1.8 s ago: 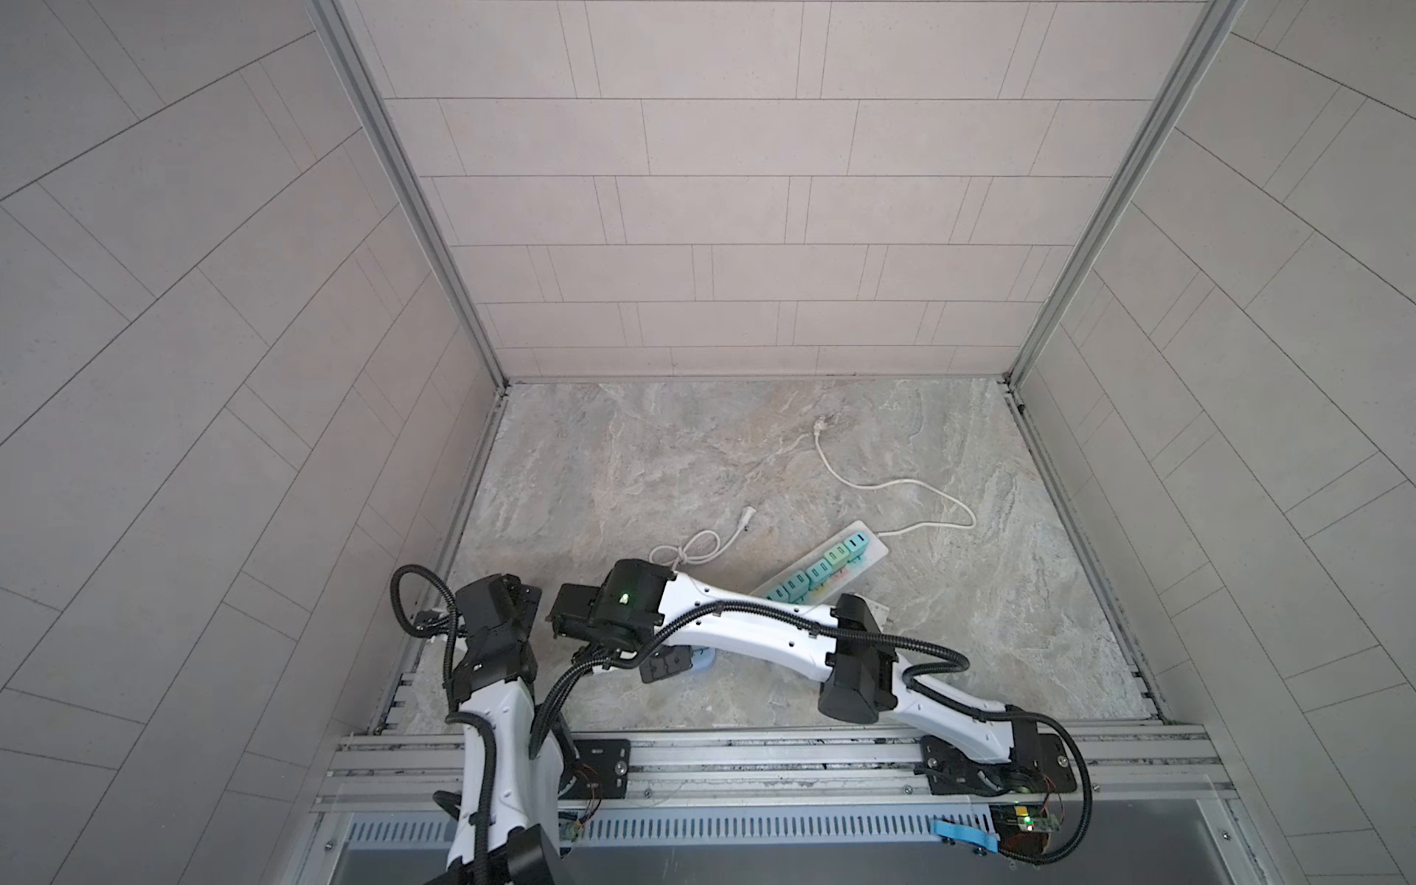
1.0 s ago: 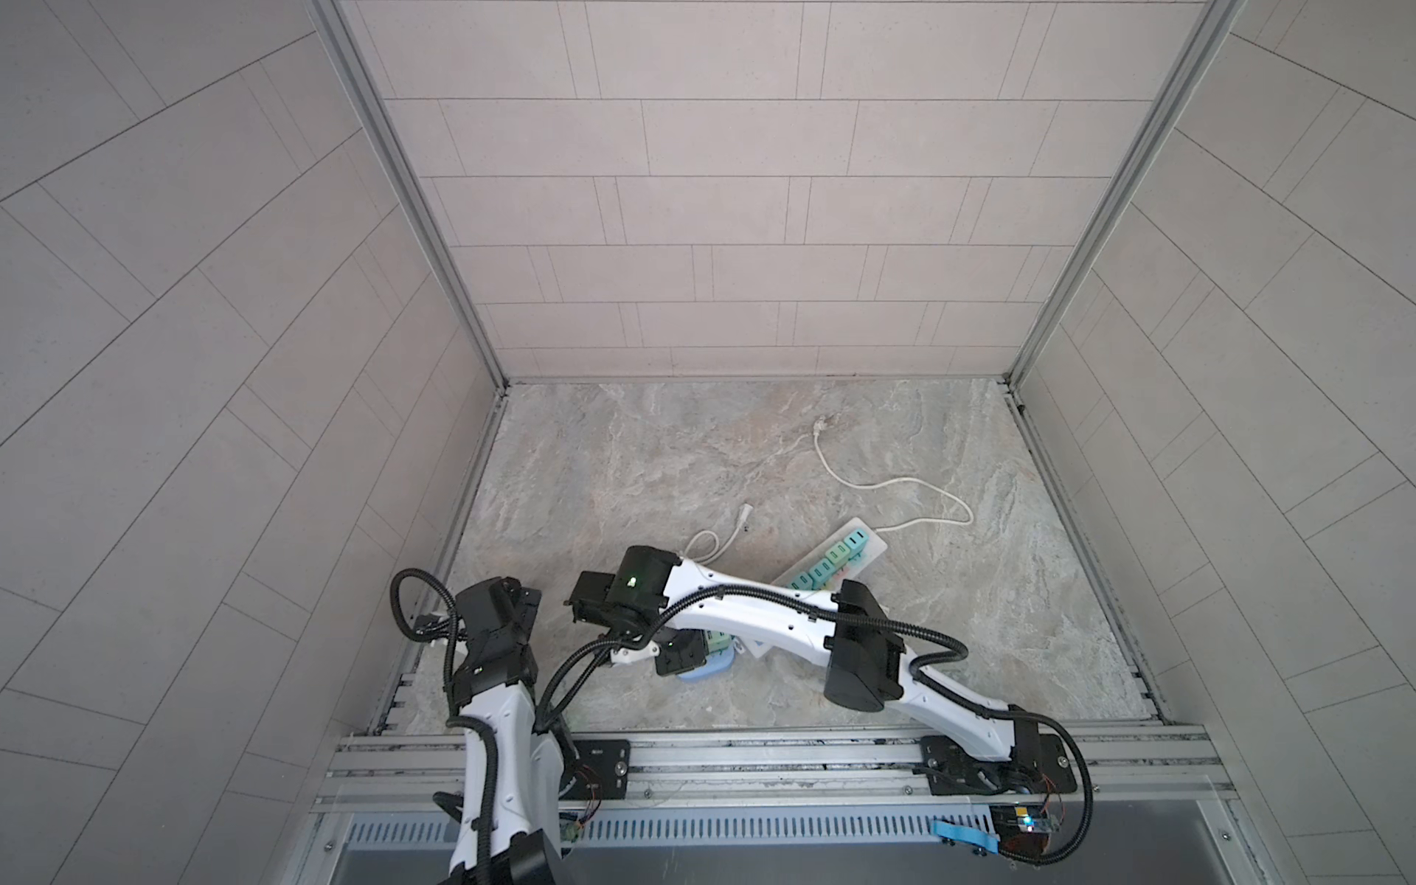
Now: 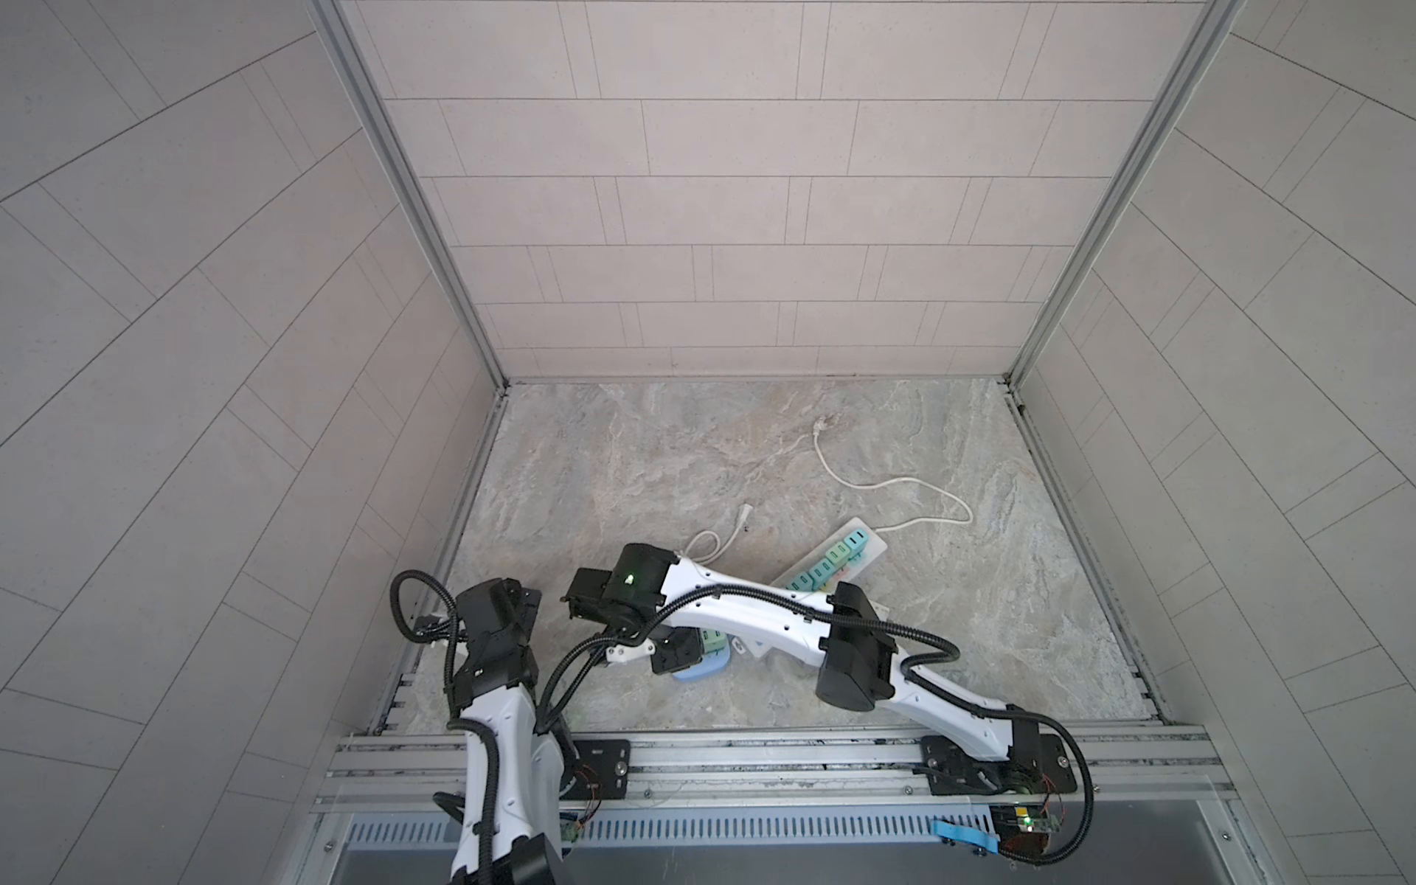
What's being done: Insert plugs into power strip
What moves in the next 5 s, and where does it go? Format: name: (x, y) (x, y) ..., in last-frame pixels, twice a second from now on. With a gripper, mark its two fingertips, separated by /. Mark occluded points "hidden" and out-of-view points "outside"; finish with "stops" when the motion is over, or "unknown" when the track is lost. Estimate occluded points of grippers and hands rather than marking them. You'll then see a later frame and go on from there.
blue square power strip: (699, 648) (699, 648) (693, 646) (692, 644) (691, 642) (690, 642) (690, 643) (689, 644) (676, 639) stops
right gripper: (666, 666)/(693, 659) (666, 673)/(693, 666) (657, 666)/(684, 659) (657, 660)/(684, 655) (657, 654)/(684, 651) (659, 654)/(685, 652) (658, 650)/(684, 647) (667, 653)/(694, 658) (655, 654)/(682, 664) (642, 648)/(668, 659) (671, 622)/(698, 638)

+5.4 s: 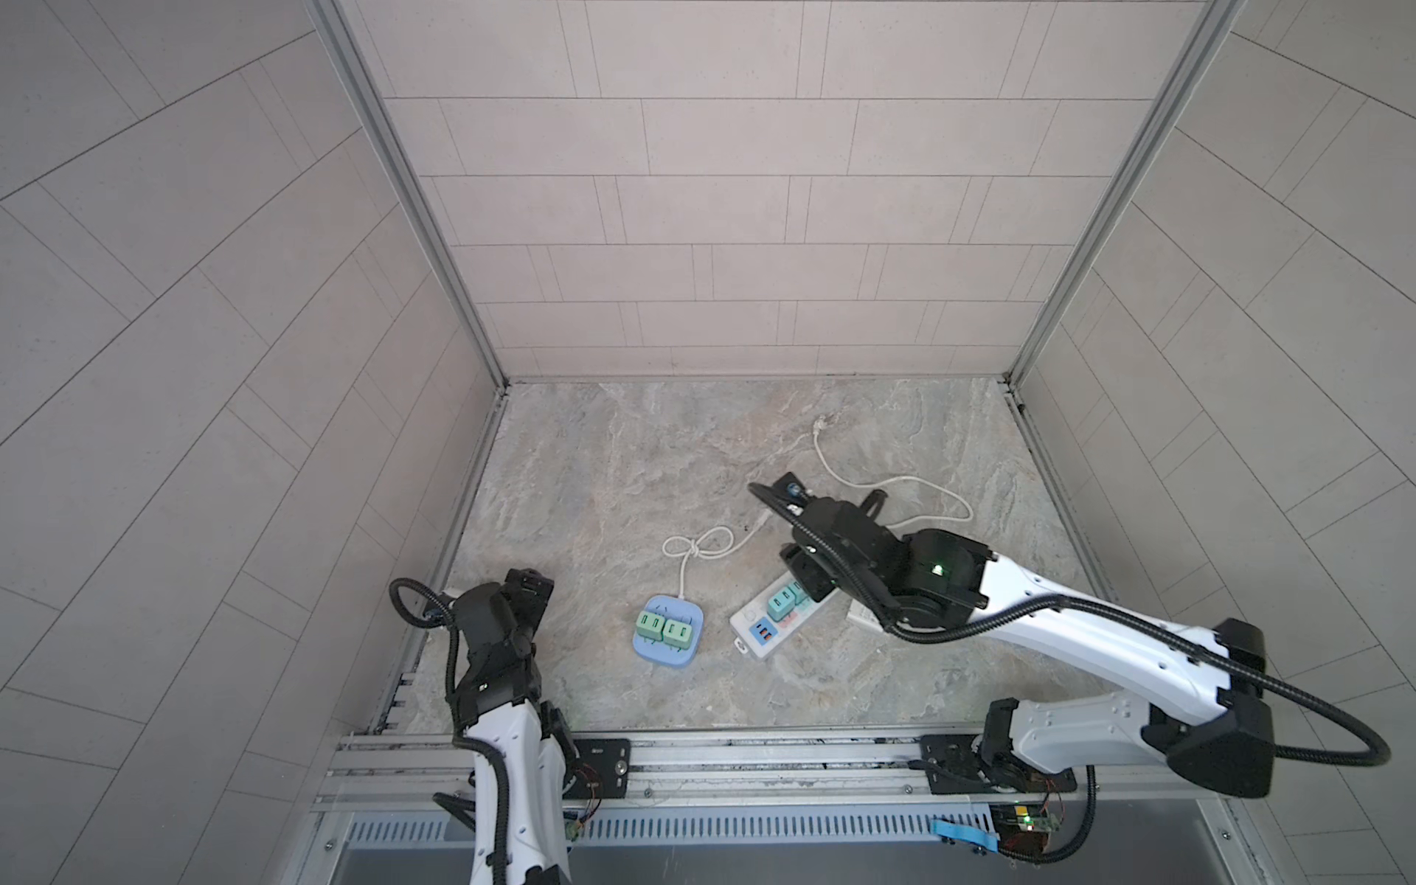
white plug adapter: (865, 613) (865, 613) hidden hidden hidden (840, 580) (816, 570) (810, 569) (806, 567) (796, 538) (788, 509)
left gripper: (529, 575)/(551, 582) (642, 527)/(642, 569) (706, 547)/(702, 589) (720, 545)/(715, 589) (732, 541)/(721, 587) (778, 549)/(750, 589) (811, 559)/(783, 585) (812, 560)/(791, 584) (809, 558)/(791, 583) (801, 532)/(783, 554) (770, 519)/(749, 531)
right gripper: (790, 560)/(816, 597) (870, 589)/(878, 626) (842, 605)/(853, 641) (832, 619)/(845, 654) (835, 614)/(855, 630) (826, 594)/(855, 576) (800, 588)/(831, 566) (794, 588)/(825, 563) (788, 587)/(822, 559) (800, 581)/(837, 548) (830, 579)/(874, 546)

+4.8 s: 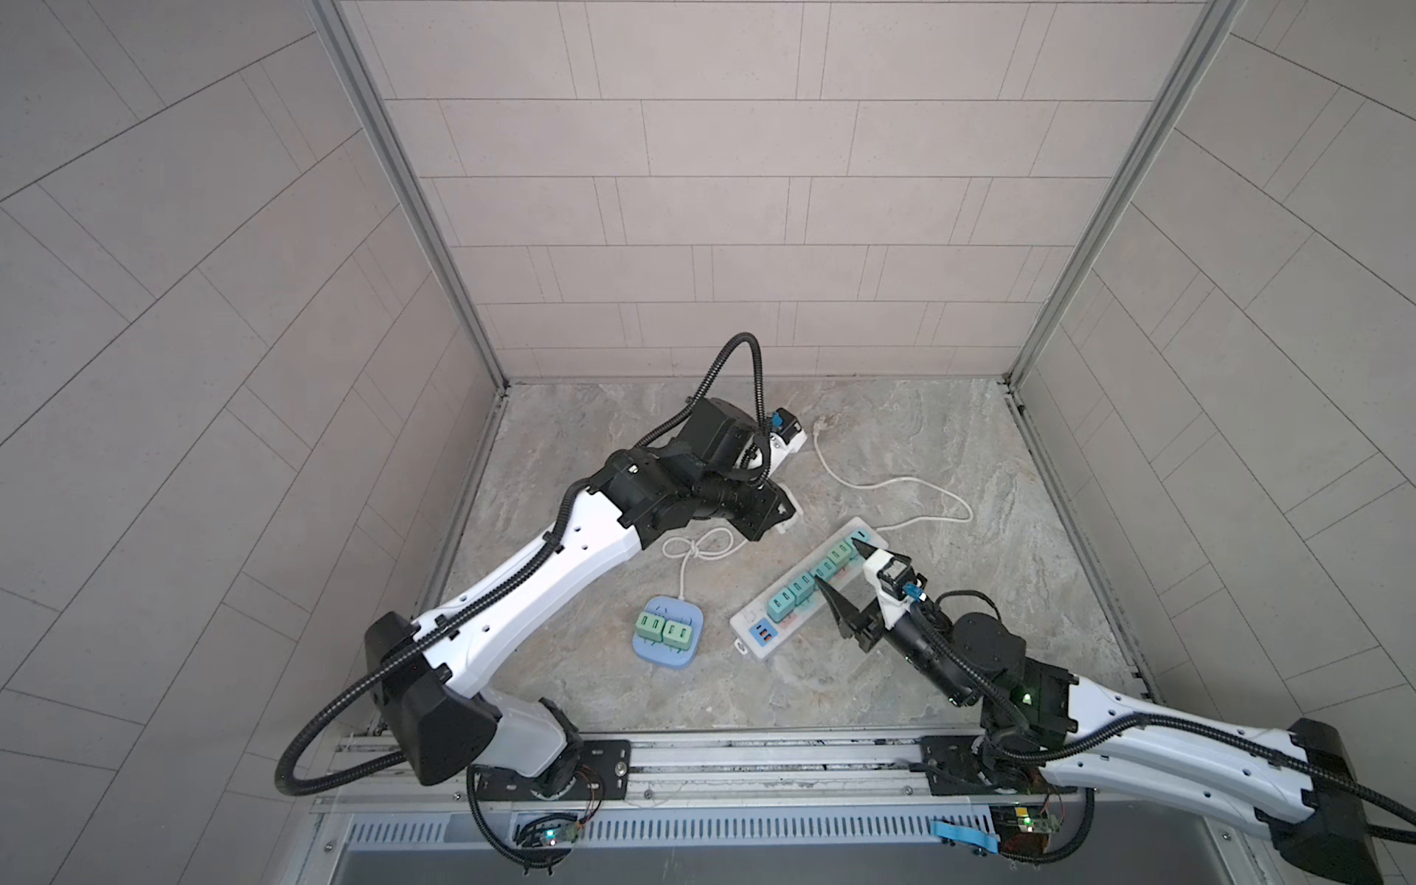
left gripper: (794, 507)/(777, 527) (735, 538)/(708, 538) (717, 575)/(693, 569) (675, 593)/(648, 589) (674, 599)/(648, 596) (673, 606)/(648, 603) (673, 611)/(648, 609) (673, 613)/(648, 610) (673, 614)/(648, 612) (670, 618)/(645, 616) (662, 621)/(635, 618)
right gripper: (814, 575)/(854, 538) (854, 584)/(905, 560) (889, 533)/(947, 524) (878, 511)/(929, 491) (888, 510)/(924, 486) (897, 508)/(918, 482) (906, 507)/(915, 477) (912, 506)/(918, 475) (917, 505)/(922, 473) (917, 505)/(921, 472) (907, 508)/(909, 474)

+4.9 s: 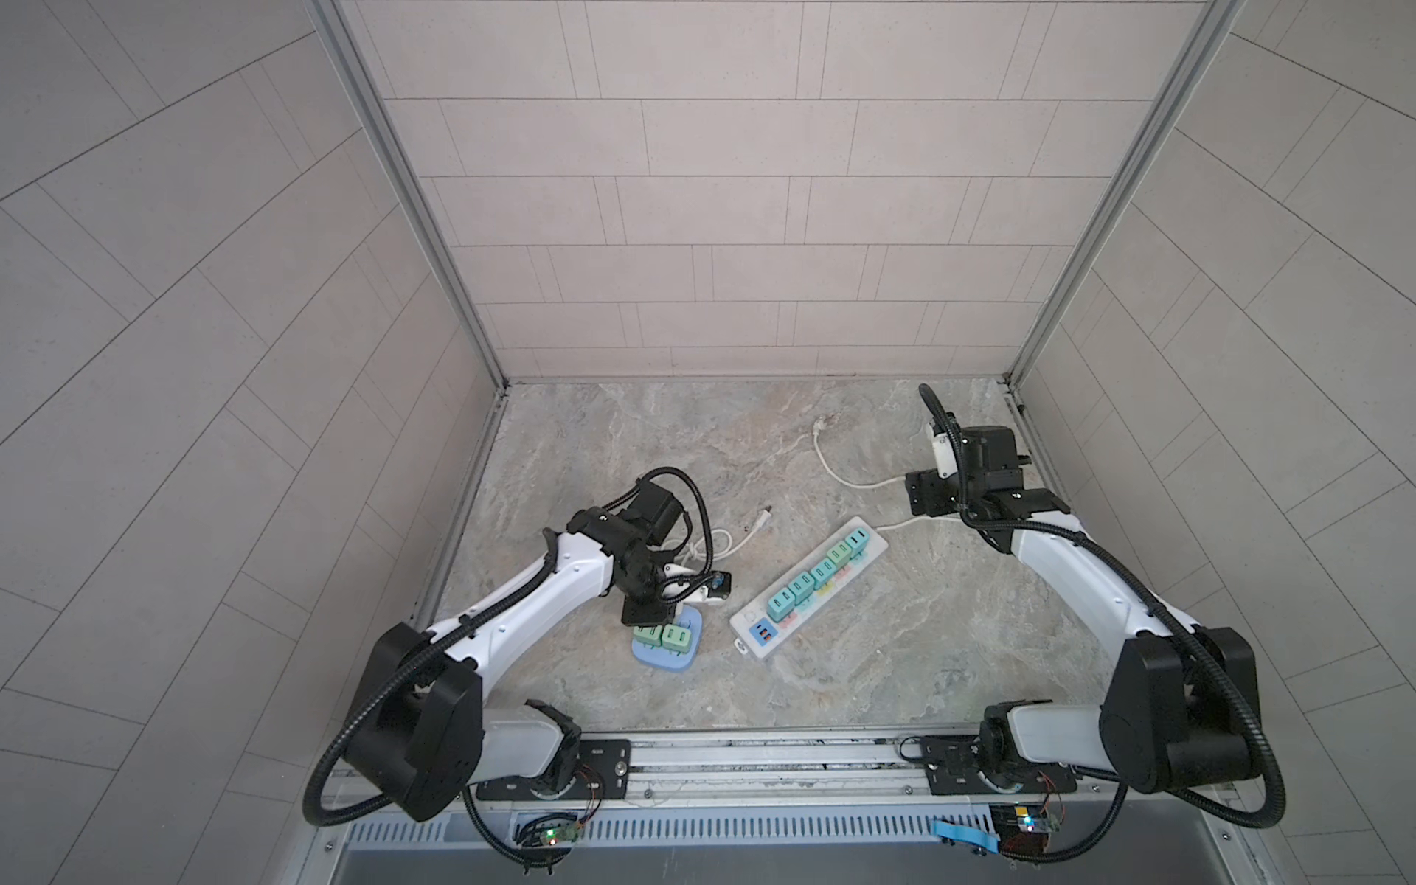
blue square power strip: (666, 635) (666, 635) (666, 646) (666, 646) (666, 646) (666, 646) (667, 641) (667, 612) (659, 569) hidden hidden
green plug adapter: (648, 633) (648, 628) (648, 646) (648, 646) (648, 646) (648, 646) (651, 641) (652, 611) (646, 566) hidden hidden
left gripper: (664, 624)/(637, 622) (653, 608)/(628, 604) (637, 622)/(613, 619) (622, 621)/(599, 626) (584, 545)/(572, 565) (559, 472)/(561, 501) (578, 537)/(574, 568) (585, 552)/(578, 581) (579, 551)/(569, 577) (533, 551)/(519, 576) (529, 551)/(516, 576)
right gripper: (909, 507)/(914, 473) (898, 511)/(889, 476) (856, 540)/(839, 507) (788, 597)/(762, 571) (729, 621)/(705, 595) (716, 662)/(696, 631) (697, 751)/(680, 722) (682, 693)/(671, 664) (660, 619)/(650, 591) (573, 568)/(566, 543) (588, 578)/(588, 553)

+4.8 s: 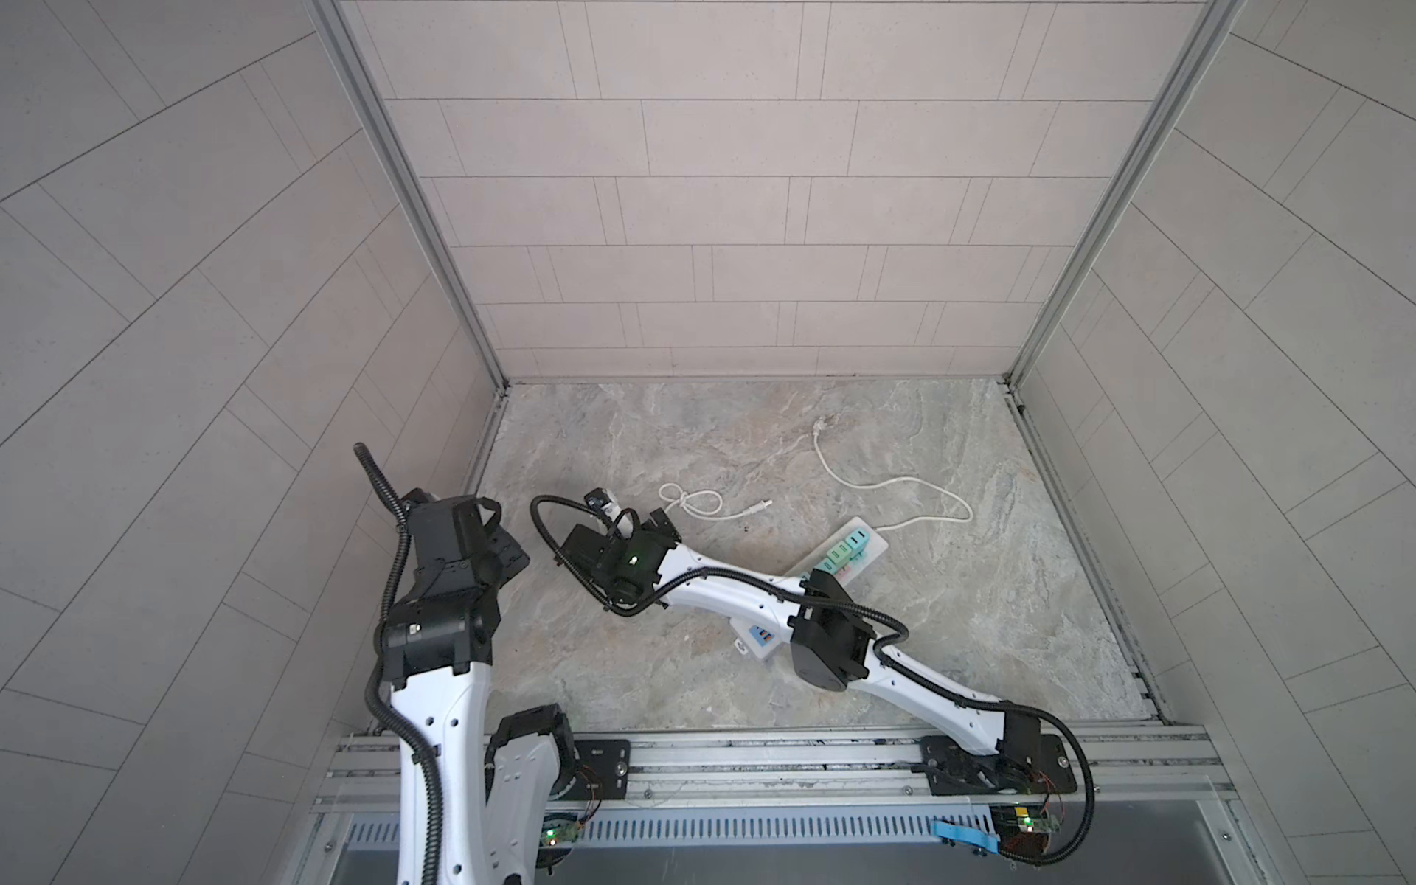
left gripper: (527, 555)/(511, 580) (532, 542)/(527, 570) (553, 536)/(552, 564) (592, 537)/(586, 564) (630, 537)/(621, 564) (664, 545)/(651, 570) (717, 568)/(699, 589) (735, 578)/(717, 598) (755, 581)/(736, 600) stops
right gripper: (571, 566)/(569, 542) (623, 602)/(628, 575) (652, 619)/(661, 591) (655, 614)/(664, 586) (658, 609)/(667, 582) (679, 618)/(687, 589) (721, 614)/(727, 582) (787, 620)/(778, 577) (835, 630)/(825, 577) (858, 637)/(847, 580) (851, 639)/(840, 584)

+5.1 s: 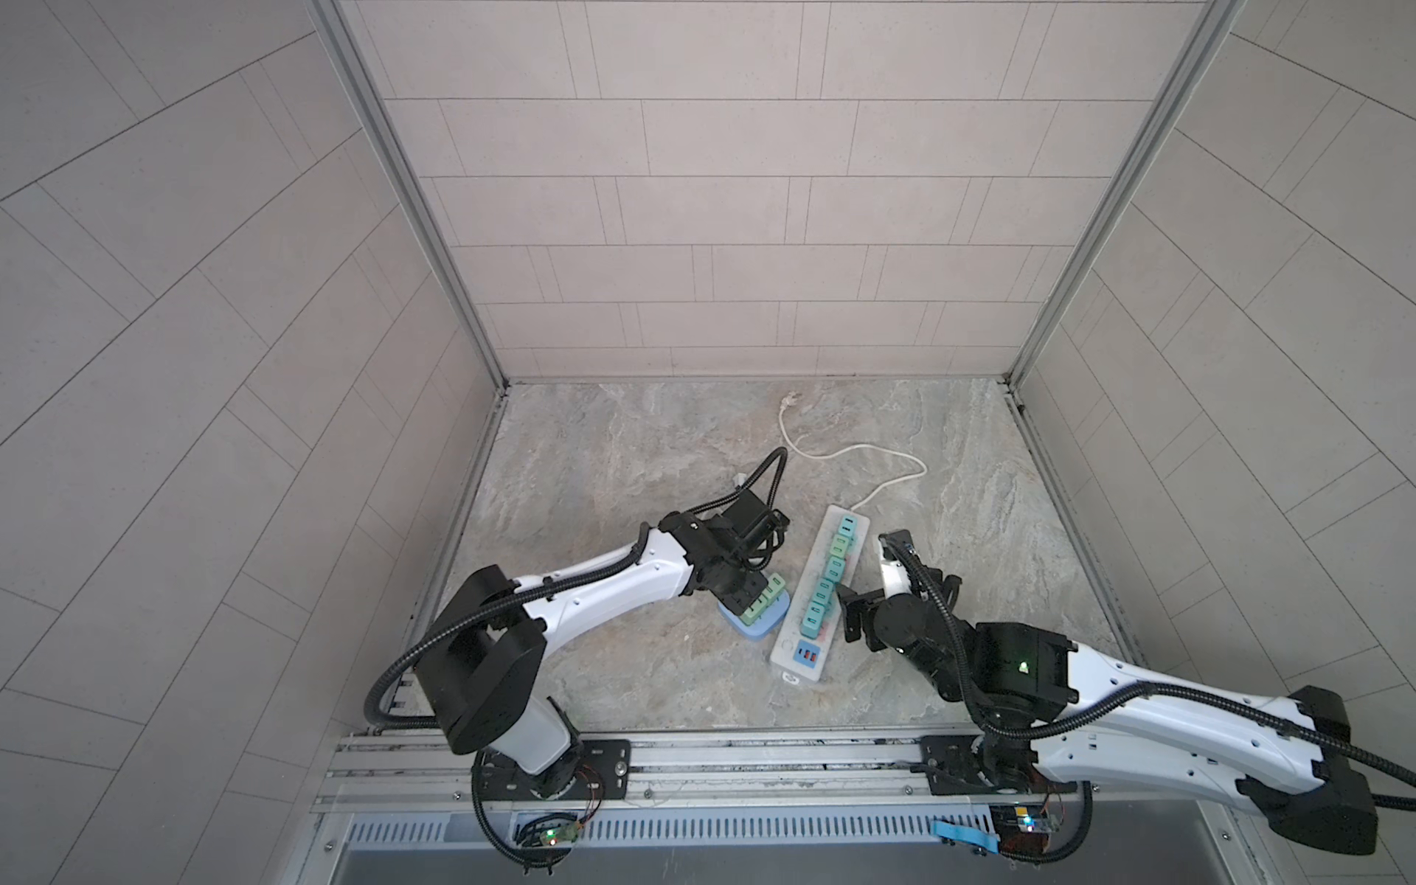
left gripper: (759, 589)/(739, 611) (759, 589)/(739, 611) (759, 589)/(739, 612) (754, 589)/(734, 614) (743, 591)/(722, 615) (732, 593)/(710, 617) (740, 593)/(720, 617) (751, 593)/(733, 617) (757, 599)/(741, 626) (757, 608)/(743, 642) (750, 613)/(737, 644)
right gripper: (850, 639)/(839, 584) (844, 641)/(833, 588) (838, 643)/(828, 593) (829, 645)/(820, 598) (816, 649)/(807, 604) (803, 653)/(794, 611) (787, 657)/(775, 617) (778, 659)/(765, 618) (776, 658)/(763, 617) (774, 657)/(763, 617) (763, 657)/(746, 619)

